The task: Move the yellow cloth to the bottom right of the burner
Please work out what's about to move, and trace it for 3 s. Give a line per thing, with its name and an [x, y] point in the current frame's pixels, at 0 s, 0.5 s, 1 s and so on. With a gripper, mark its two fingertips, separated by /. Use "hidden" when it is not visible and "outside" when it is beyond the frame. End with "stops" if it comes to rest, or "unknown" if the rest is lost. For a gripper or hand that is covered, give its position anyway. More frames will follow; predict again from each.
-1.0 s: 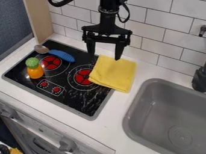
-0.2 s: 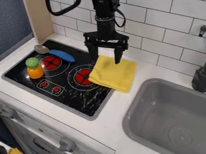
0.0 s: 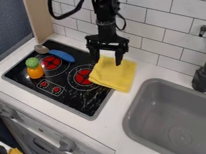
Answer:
yellow cloth: [113, 73] [113, 73] [110, 75] [97, 84] [86, 94] [80, 100] [79, 101]
black robot gripper: [96, 63]/[118, 66] [99, 69]/[120, 72] [96, 72]/[117, 76] [83, 81]/[103, 86] [70, 92]/[92, 97] [60, 101]/[82, 107] [60, 86]/[84, 89]

